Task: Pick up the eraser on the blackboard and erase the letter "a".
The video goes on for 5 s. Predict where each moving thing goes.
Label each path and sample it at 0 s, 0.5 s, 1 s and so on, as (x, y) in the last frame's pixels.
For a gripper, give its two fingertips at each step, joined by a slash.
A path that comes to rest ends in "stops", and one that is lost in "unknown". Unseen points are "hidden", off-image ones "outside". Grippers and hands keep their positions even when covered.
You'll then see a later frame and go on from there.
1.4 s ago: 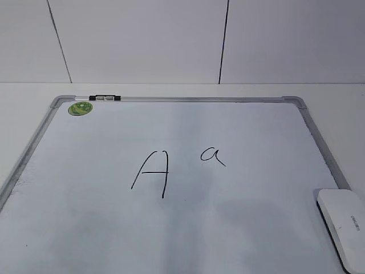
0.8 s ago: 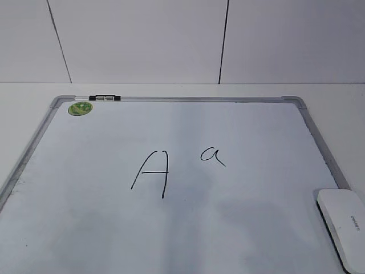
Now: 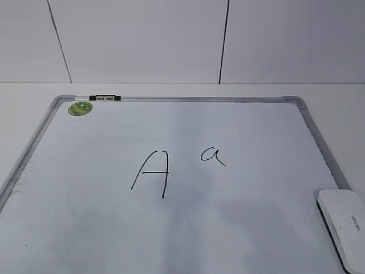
right gripper: outside outside outside outside outside outside outside outside (361, 219)/(364, 218) (351, 228)/(364, 227) (345, 234)/(364, 233)

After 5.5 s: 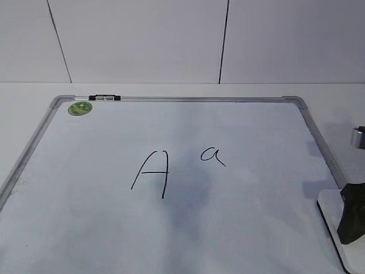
white board eraser: (351, 229) (351, 229) (351, 229) (351, 229) (351, 229) (351, 229) (351, 229) (350, 185) (348, 153) (345, 151) (343, 151)
right gripper: (342, 243)/(364, 241) (338, 240)/(364, 238) (334, 236)/(364, 234) (333, 239)/(364, 236) (333, 241)/(364, 239) (333, 242)/(364, 240) (332, 243)/(364, 240) (331, 194)/(364, 192) (327, 158)/(364, 157) (324, 157)/(364, 156) (323, 157)/(364, 156)

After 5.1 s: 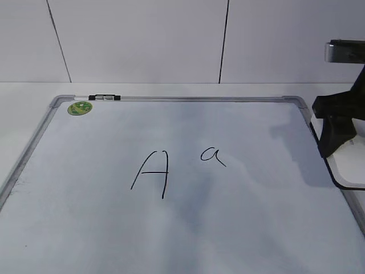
white board eraser: (343, 151) (339, 152) (338, 152) (338, 152) (337, 152) (337, 152) (336, 153) (331, 154) (327, 155) (297, 149) (274, 150)
left gripper: outside (0, 141)/(0, 140) (0, 159)/(14, 159) (3, 158)/(18, 159) (5, 165)/(20, 166) (6, 169)/(21, 170) (8, 169)/(21, 170) (10, 169)/(20, 170) (13, 169)/(19, 170) stops
right gripper: (323, 157)/(364, 156) (318, 158)/(364, 156) (317, 158)/(364, 156) (317, 158)/(364, 156) (316, 158)/(364, 156) (316, 158)/(364, 157) (314, 158)/(363, 157) (310, 159)/(360, 158) (306, 161)/(357, 160) (277, 155)/(324, 150) (255, 155)/(298, 148)

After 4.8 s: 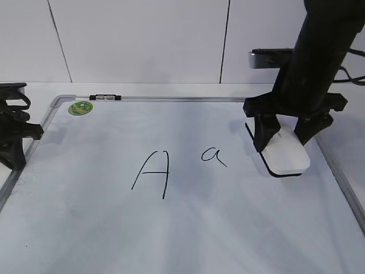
white board eraser: (277, 146) (270, 153) (252, 148) (238, 150) (231, 142) (226, 150) (225, 151) (220, 153) (207, 160) (202, 162) (212, 157)
right gripper: (258, 151)/(302, 144) (251, 159)/(294, 152) (235, 154)/(275, 147) (222, 154)/(260, 147) (215, 146)/(252, 139) (210, 154)/(246, 147) (210, 155)/(245, 148) (205, 158)/(240, 150) (192, 164)/(227, 155) (187, 167)/(223, 157) (197, 161)/(232, 153)

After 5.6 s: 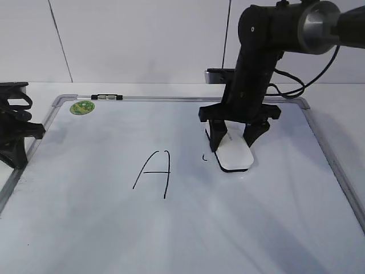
white board eraser: (229, 148) (223, 150) (207, 158) (195, 164) (194, 160) (207, 132) (239, 80) (308, 20) (339, 45) (362, 74) (350, 109)
right gripper: (213, 151)/(249, 147) (208, 154)/(243, 148) (192, 163)/(227, 154) (180, 169)/(216, 159) (179, 165)/(216, 155) (191, 138)/(229, 127) (220, 85)/(263, 74) (283, 21)/(333, 15) (325, 52)/(351, 48) (352, 83)/(364, 82) (330, 114)/(364, 112)

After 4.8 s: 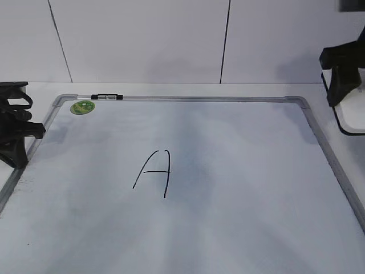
white board eraser: (352, 100) (348, 121) (328, 139) (324, 150) (324, 151) (323, 155) (323, 156) (321, 156) stops
right gripper: (331, 106)/(364, 104) (328, 126)/(364, 124) (309, 145)/(353, 145) (306, 154)/(348, 154) (305, 155)/(348, 155) (305, 159)/(347, 159) (305, 159)/(347, 159) (303, 160)/(345, 160) stops

